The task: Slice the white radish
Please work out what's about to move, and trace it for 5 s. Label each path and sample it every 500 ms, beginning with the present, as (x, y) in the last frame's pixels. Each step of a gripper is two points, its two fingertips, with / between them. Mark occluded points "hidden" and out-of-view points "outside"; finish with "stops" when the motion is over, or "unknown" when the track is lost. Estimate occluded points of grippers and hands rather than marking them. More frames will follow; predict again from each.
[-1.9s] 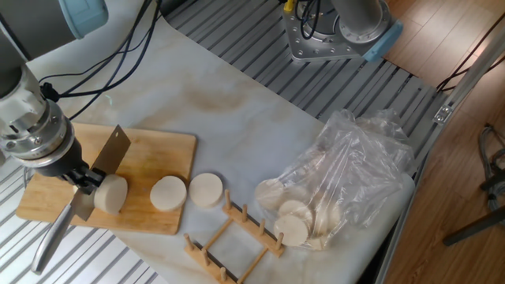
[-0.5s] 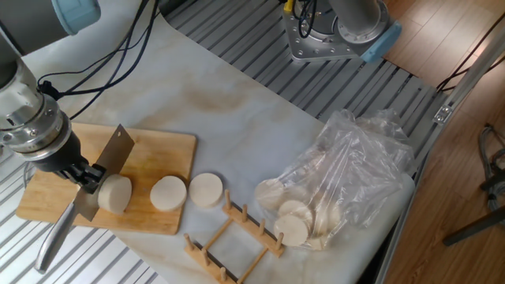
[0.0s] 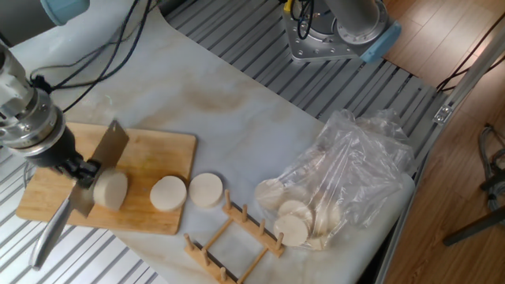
steel cleaver: (82, 190) (79, 192) (83, 195) (90, 193) (94, 189) (95, 185) (97, 181) (95, 190) (92, 205) stops
white radish end piece: (89, 182) (87, 185) (90, 188) (95, 185) (98, 182) (99, 178) (101, 174) (99, 179) (95, 189) stops
thick white radish slice: (110, 189) (108, 192) (111, 194) (117, 192) (120, 188) (122, 183) (123, 179) (122, 184) (118, 193) stops
gripper: (90, 181)/(89, 180) (86, 184)/(85, 183) (90, 190)/(89, 190) (98, 185)/(97, 185) (100, 180)/(99, 179) (101, 175)/(95, 174) (105, 174)/(96, 171) (107, 174)/(97, 171) (104, 176)/(95, 173) (98, 184)/(89, 182) (96, 186)/(87, 182)

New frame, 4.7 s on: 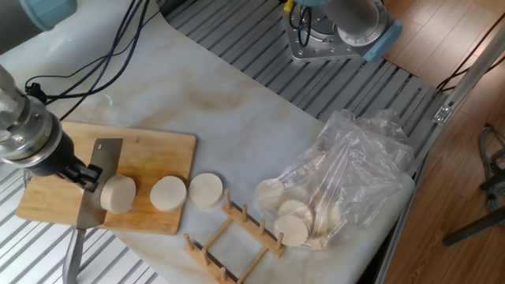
steel cleaver: (92, 205) (92, 205) (92, 205) (97, 202) (98, 199) (94, 201) (92, 208) (102, 208) (103, 214) stops
white radish end piece: (95, 189) (95, 189) (96, 189) (101, 186) (101, 184) (95, 185) (93, 194) (100, 194) stops
thick white radish slice: (118, 193) (118, 194) (120, 194) (123, 192) (124, 190) (119, 190) (118, 199) (126, 197) stops
gripper: (97, 186)/(88, 183) (97, 185)/(88, 181) (101, 182)/(98, 181) (104, 176)/(104, 176) (106, 178)/(105, 177) (101, 174)/(101, 174) (97, 186)/(96, 186) (107, 183)/(106, 182) (119, 176)/(104, 175) (115, 172)/(100, 171) (114, 179)/(99, 176)

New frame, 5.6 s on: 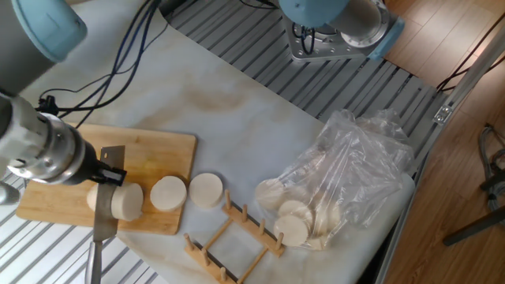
steel cleaver: (103, 215) (104, 213) (105, 210) (104, 207) (103, 205) (102, 204) (103, 208) (104, 215) (108, 222) (109, 218) (109, 217)
white radish end piece: (101, 198) (102, 194) (103, 191) (102, 188) (98, 188) (96, 188) (95, 190) (95, 197) (98, 207) (96, 203) (95, 203)
thick white radish slice: (127, 201) (128, 199) (129, 196) (128, 194) (124, 192) (122, 190) (122, 191) (122, 198) (125, 205) (124, 201) (124, 199)
gripper: (122, 181)/(107, 176) (127, 176)/(116, 172) (122, 172)/(121, 172) (124, 169)/(123, 169) (119, 172)/(119, 171) (116, 165)/(116, 165) (117, 166)/(116, 166) (115, 171)/(114, 171) (118, 184)/(117, 184) (115, 178)/(114, 178) (115, 177)/(114, 177)

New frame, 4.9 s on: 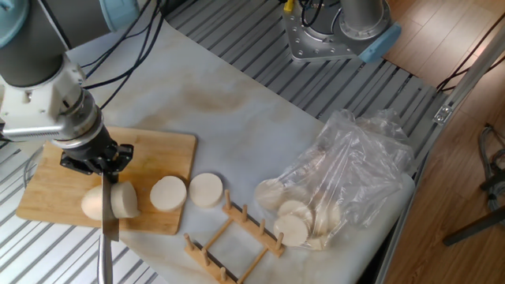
gripper: (115, 177)/(115, 177) (111, 172)/(111, 172) (114, 174)/(113, 174) (110, 167)/(109, 167) (112, 169)/(112, 169) (116, 172)/(115, 172) (121, 168)/(114, 169) (118, 157)/(109, 158) (116, 158)/(106, 159) (116, 163)/(103, 164) (110, 172)/(100, 172)

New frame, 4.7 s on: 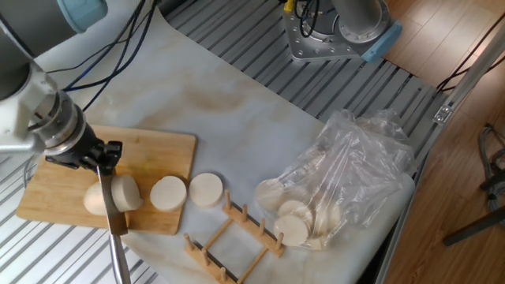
steel cleaver: (114, 213) (114, 213) (111, 213) (108, 213) (105, 213) (104, 208) (102, 201) (102, 200) (101, 207) (101, 215) (100, 220)
white radish end piece: (98, 198) (98, 198) (97, 196) (96, 195) (95, 193) (96, 192) (97, 189) (97, 189) (94, 196) (91, 203) (90, 208)
thick white radish slice: (126, 193) (126, 193) (125, 194) (124, 194) (123, 195) (123, 192) (124, 189) (124, 189) (123, 196) (121, 202) (121, 207)
gripper: (112, 168)/(101, 168) (113, 174)/(102, 174) (114, 173)/(103, 172) (109, 175)/(106, 175) (109, 173)/(108, 173) (110, 171)/(109, 171) (108, 166)/(107, 166) (109, 170)/(109, 170) (110, 179)/(109, 179) (111, 186)/(110, 186) (112, 189)/(111, 189)

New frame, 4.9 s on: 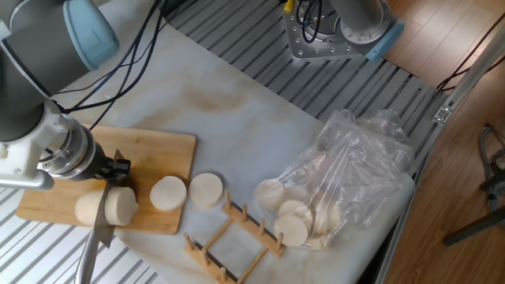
steel cleaver: (100, 220) (97, 221) (96, 219) (101, 207) (103, 199) (98, 203) (95, 207) (97, 206) (98, 204) stops
white radish end piece: (90, 207) (88, 208) (88, 206) (89, 191) (89, 179) stops
thick white radish slice: (121, 206) (120, 211) (121, 212) (125, 201) (127, 194) (124, 200) (121, 205) stops
gripper: (111, 188)/(111, 188) (111, 185)/(110, 185) (112, 176)/(112, 176) (117, 162)/(116, 162) (118, 156)/(118, 156) (115, 161)/(114, 161) (112, 166)/(112, 166) (115, 165)/(113, 165) (119, 163)/(113, 163) (120, 162)/(113, 162) (115, 169)/(107, 169)

